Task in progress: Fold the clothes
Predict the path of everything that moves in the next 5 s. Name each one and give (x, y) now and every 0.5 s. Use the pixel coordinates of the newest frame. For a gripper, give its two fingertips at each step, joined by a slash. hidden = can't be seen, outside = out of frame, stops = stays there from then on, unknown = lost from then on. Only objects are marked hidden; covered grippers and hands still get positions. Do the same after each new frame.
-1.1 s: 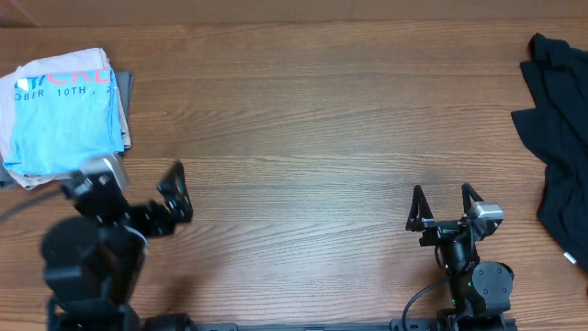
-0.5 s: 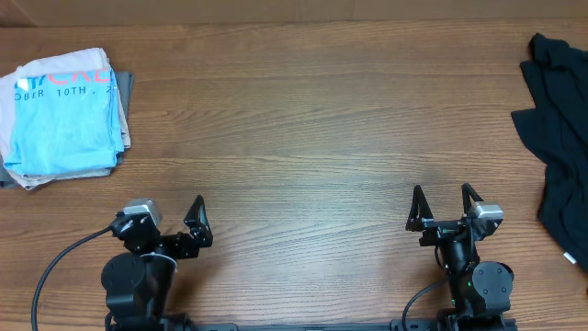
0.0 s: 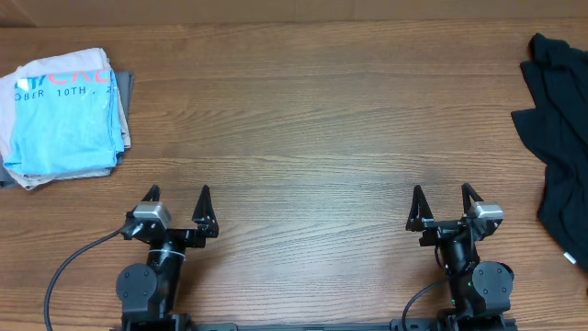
robot's left gripper: (159, 188)/(204, 187) (161, 194)/(209, 196) stops

